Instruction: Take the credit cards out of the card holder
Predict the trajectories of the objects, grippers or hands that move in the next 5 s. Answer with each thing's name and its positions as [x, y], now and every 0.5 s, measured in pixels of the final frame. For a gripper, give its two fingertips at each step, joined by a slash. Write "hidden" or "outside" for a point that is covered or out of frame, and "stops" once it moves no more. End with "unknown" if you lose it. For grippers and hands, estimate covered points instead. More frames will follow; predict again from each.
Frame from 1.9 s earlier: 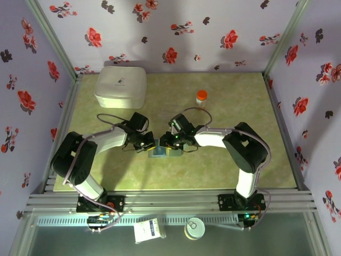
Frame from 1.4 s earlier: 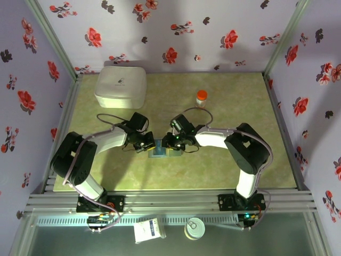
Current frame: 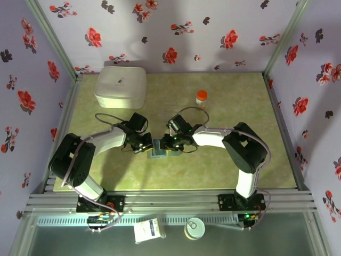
blue credit card: [158, 148] [160, 147] [159, 147] [159, 147] [159, 147] [159, 147] [159, 147] [160, 147] [162, 146] [166, 145] [168, 145]
robot's right gripper: [160, 147]/[163, 148] [161, 144]/[164, 144] [162, 144]/[166, 145] [162, 144]/[166, 145] [162, 145]/[165, 146] [162, 146]/[165, 147] [162, 146]/[163, 147] [163, 146]/[163, 146] [166, 144]/[166, 144] [170, 142]/[170, 142] [171, 142]/[171, 143]

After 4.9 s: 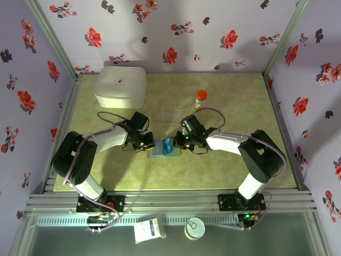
blue credit card: [168, 146] [167, 144] [167, 144] [171, 132] [177, 119] [175, 111] [174, 116] [174, 120] stops
robot's left gripper: [152, 146]/[152, 146] [152, 146]/[152, 146] [152, 146]/[152, 146] [151, 146]/[152, 146] [146, 144]/[148, 143] [140, 152]/[142, 151] [143, 151]/[144, 151] [145, 149]/[146, 149] [146, 147]/[147, 147] stops
robot's right gripper: [172, 143]/[172, 143] [168, 141]/[169, 142] [169, 142]/[169, 142] [172, 130]/[172, 130] [178, 117]/[178, 117] [172, 109]/[172, 109] [172, 114]/[172, 114] [173, 117]/[173, 117] [173, 121]/[174, 119] [175, 113]/[176, 108] [173, 116]/[178, 114]

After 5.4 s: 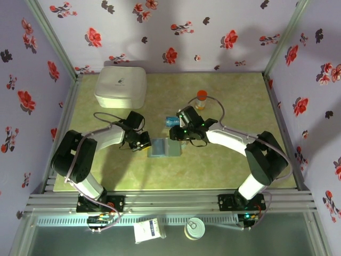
robot's left gripper: [148, 145]/[149, 145] [148, 145]/[148, 145] [147, 149]/[147, 149] [147, 149]/[147, 149] [147, 149]/[147, 149] [146, 149]/[147, 149] [147, 145]/[148, 144] [153, 144]/[158, 141] [158, 146]/[161, 144] [164, 141]/[168, 138] [170, 142]/[175, 139]
robot's right gripper: [170, 134]/[176, 134] [163, 138]/[169, 140] [157, 143]/[161, 144] [156, 144]/[160, 145] [158, 145]/[161, 146] [160, 146]/[163, 147] [161, 147]/[164, 148] [162, 148]/[165, 148] [162, 147]/[166, 148] [170, 137]/[174, 138] [179, 136]/[184, 138]

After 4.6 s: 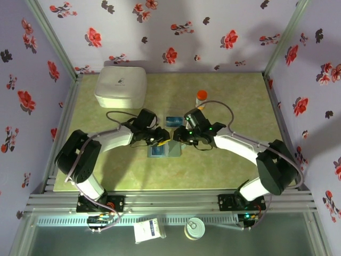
robot's left gripper: [166, 141]/[170, 138] [170, 141]/[176, 138] [166, 140]/[170, 137] [154, 142]/[155, 141] [152, 145]/[152, 145] stops
robot's right gripper: [173, 137]/[177, 138] [179, 136]/[184, 138] [176, 140]/[181, 141] [163, 141]/[168, 143] [159, 143]/[162, 144] [157, 144]/[161, 145] [159, 145]/[162, 146] stops

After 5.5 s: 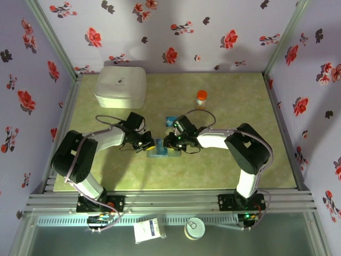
blue credit card: [162, 147] [161, 147] [161, 147] [161, 147] [164, 146] [169, 146] [173, 139] [177, 128] [178, 119] [177, 116] [175, 118]
robot's left gripper: [154, 146]/[154, 146] [153, 146]/[153, 146] [155, 146]/[155, 146] [154, 146]/[154, 146] [154, 146]/[154, 146] [154, 146]/[154, 146] [152, 142]/[153, 142] [147, 145]/[148, 145] [145, 147]/[147, 146] stops
robot's right gripper: [163, 145]/[166, 146] [160, 143]/[163, 144] [162, 142]/[165, 143] [162, 145]/[164, 146] [162, 145]/[163, 145] [169, 143]/[169, 143] [174, 137]/[174, 137] [181, 129]/[181, 129] [176, 117]/[176, 117] [174, 113]/[174, 113] [173, 115]/[173, 115]

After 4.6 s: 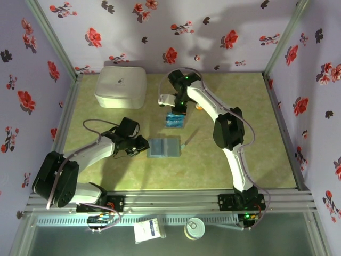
robot's right gripper: [174, 113]/[174, 113] [172, 115]/[172, 115] [171, 115]/[171, 115] [174, 119]/[174, 117] [173, 113]/[175, 112] [167, 132]/[168, 132] [156, 139]/[160, 140] [155, 143]/[158, 144] [155, 145]/[158, 146] [158, 146]/[161, 147] [159, 147]/[162, 148]

